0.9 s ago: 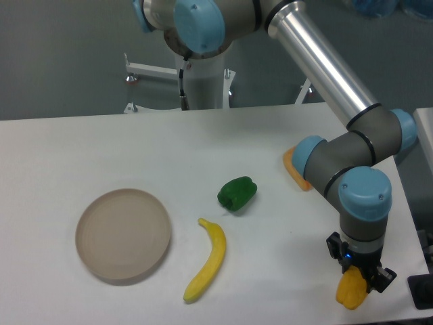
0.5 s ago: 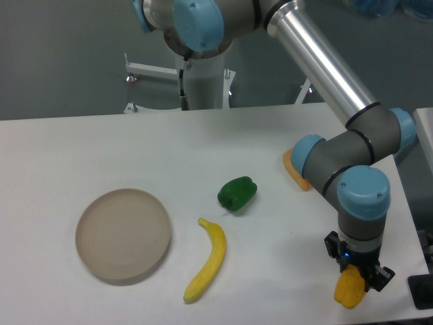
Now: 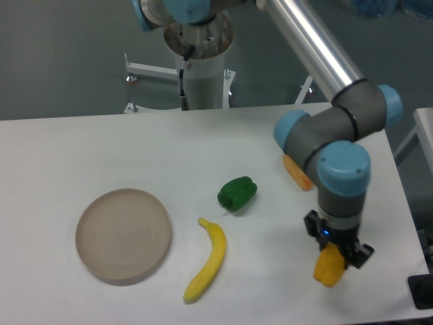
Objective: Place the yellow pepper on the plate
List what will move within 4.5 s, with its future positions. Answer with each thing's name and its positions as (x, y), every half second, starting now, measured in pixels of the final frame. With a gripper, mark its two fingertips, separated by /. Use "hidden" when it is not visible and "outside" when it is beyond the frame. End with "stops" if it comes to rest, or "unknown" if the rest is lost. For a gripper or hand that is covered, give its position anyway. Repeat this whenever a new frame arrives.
yellow pepper: (330, 265) (260, 239) (196, 231) (131, 223) (128, 224) (125, 225) (124, 227) (129, 227) (135, 225) (135, 225)
gripper: (353, 268)/(332, 253) (274, 234)/(251, 226) (194, 228)/(173, 218) (144, 223)/(128, 212) (140, 222)/(124, 211) (136, 226)/(121, 214) (138, 228)/(122, 216) (144, 232)/(116, 209) (174, 232)/(144, 211) (278, 231)/(245, 212)

